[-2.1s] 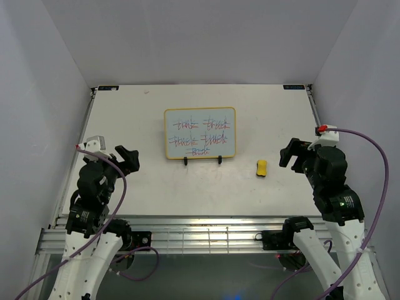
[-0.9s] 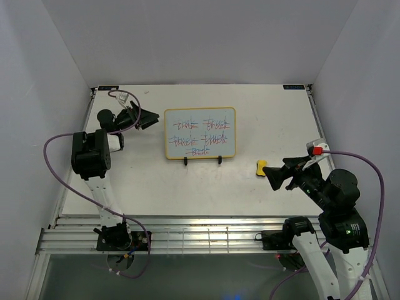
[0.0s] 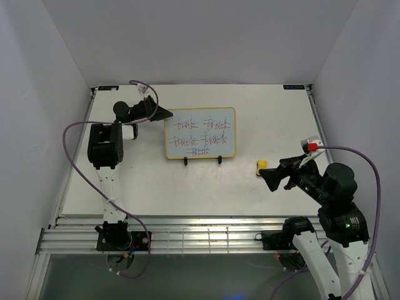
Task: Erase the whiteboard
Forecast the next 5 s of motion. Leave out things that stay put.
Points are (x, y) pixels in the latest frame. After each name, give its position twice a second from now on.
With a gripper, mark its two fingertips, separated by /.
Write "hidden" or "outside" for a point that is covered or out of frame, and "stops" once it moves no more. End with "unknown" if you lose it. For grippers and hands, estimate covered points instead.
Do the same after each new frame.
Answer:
yellow-framed whiteboard: (200, 133) (200, 133) (200, 131) (201, 122) (202, 123) (196, 166) (192, 186) stops
robot's left gripper: (173, 114)/(172, 114) (177, 117)/(177, 117) (178, 117)/(178, 117) (178, 116)/(178, 116) (174, 103)/(174, 103) (168, 152)/(169, 152) (169, 167)/(169, 167) stops
robot's right gripper: (260, 169)/(279, 159) (260, 168)/(279, 159) (260, 169)/(279, 159) (261, 168)/(280, 159) (265, 161)/(285, 163) (262, 164)/(278, 167) (257, 166)/(268, 168) (255, 165)/(267, 166) stops

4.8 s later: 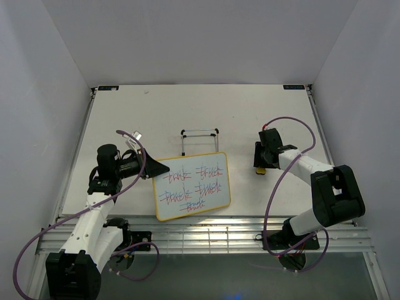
yellow eraser: (261, 167) (261, 167) (239, 160) (182, 180) (174, 180) (170, 179) (173, 177) (176, 176) (174, 177) (174, 181) (168, 187)
robot's right gripper: (257, 164)/(265, 165) (258, 165)/(265, 165) (237, 160)/(244, 159) (181, 182)/(186, 177) (168, 180)/(174, 176) (170, 177)/(177, 173) (195, 165)/(201, 162) (173, 176)/(179, 172) (171, 178)/(177, 174) (172, 178)/(178, 173) (170, 189)/(176, 185)

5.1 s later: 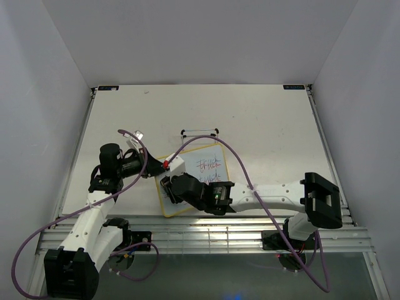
yellow-framed whiteboard: (192, 180) (192, 180) (193, 180) (194, 180) (195, 181) (197, 182) stops
yellow eraser: (168, 188) (176, 178) (188, 168) (204, 167) (220, 168) (222, 163) (214, 164) (218, 156) (233, 173) (220, 171) (220, 165)
robot's right gripper: (166, 188)/(172, 183) (160, 183)/(166, 179) (190, 165)/(196, 163) (214, 166)/(220, 164) (201, 169)/(206, 167) (210, 158)/(215, 156) (211, 164)/(216, 162) (219, 154)/(224, 153) (231, 174)/(237, 172) (216, 170)/(221, 168) (222, 164)/(228, 162)

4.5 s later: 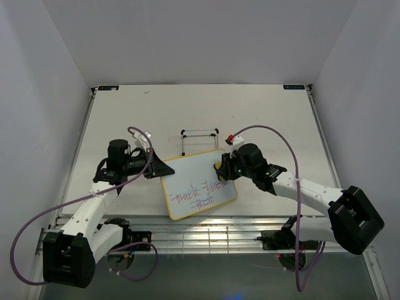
yellow eraser: (220, 171) (220, 165) (219, 159) (202, 166) (184, 178) (168, 190) (169, 192) (170, 194) (174, 195) (205, 185) (222, 179)
robot's right gripper: (217, 171)/(223, 169) (221, 164)/(227, 162) (219, 159)/(224, 157) (208, 155)/(213, 153) (214, 169)/(220, 167) (167, 191)/(172, 187) (216, 182)/(222, 181) (193, 188)/(199, 185) (175, 194)/(180, 190) (228, 176)/(234, 175) (212, 180)/(217, 178)

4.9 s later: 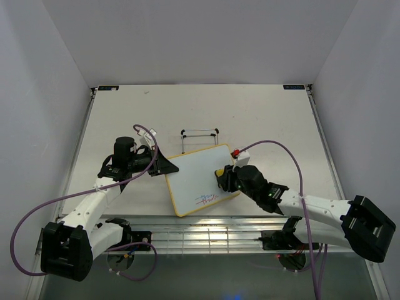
yellow eraser: (221, 179) (228, 179) (234, 179) (208, 197) (195, 204) (192, 204) (185, 205) (185, 201) (185, 197) (183, 201) (204, 196)
robot's right gripper: (217, 178)/(223, 177) (211, 175)/(216, 173) (236, 176)/(241, 176) (200, 201)/(204, 197) (216, 192)/(222, 190) (225, 189)/(230, 188) (182, 204)/(187, 201) (207, 194)/(213, 193) (204, 193)/(210, 191) (167, 204)/(172, 201) (202, 197)/(207, 194)

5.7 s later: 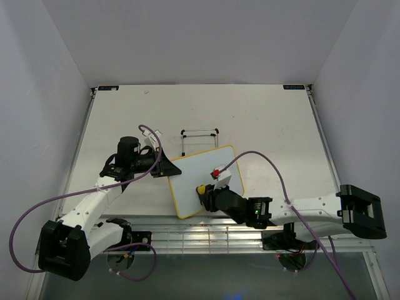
yellow-framed whiteboard: (206, 182) (206, 182) (206, 181) (205, 178) (206, 180) (205, 179) (205, 154) (209, 116) (199, 113) (198, 119) (198, 123)
yellow eraser: (202, 195) (207, 198) (221, 197) (237, 186) (229, 190) (249, 181) (263, 163) (259, 178) (253, 179) stops
robot's left gripper: (180, 172)/(181, 172) (181, 172)/(182, 172) (182, 172)/(182, 172) (181, 170)/(182, 170) (182, 171)/(183, 171) (182, 175)/(182, 175) (180, 145)/(180, 145) (186, 111)/(186, 111) (175, 105)/(175, 106) (172, 107)/(172, 107) (173, 111)/(173, 112)
robot's right gripper: (200, 195)/(205, 193) (174, 204)/(179, 200) (230, 192)/(235, 191) (234, 185)/(239, 184) (225, 190)/(229, 188) (248, 180)/(253, 181) (261, 162)/(267, 163) (255, 177)/(266, 178) (253, 173)/(267, 174) (249, 176)/(262, 175) (247, 177)/(261, 176)

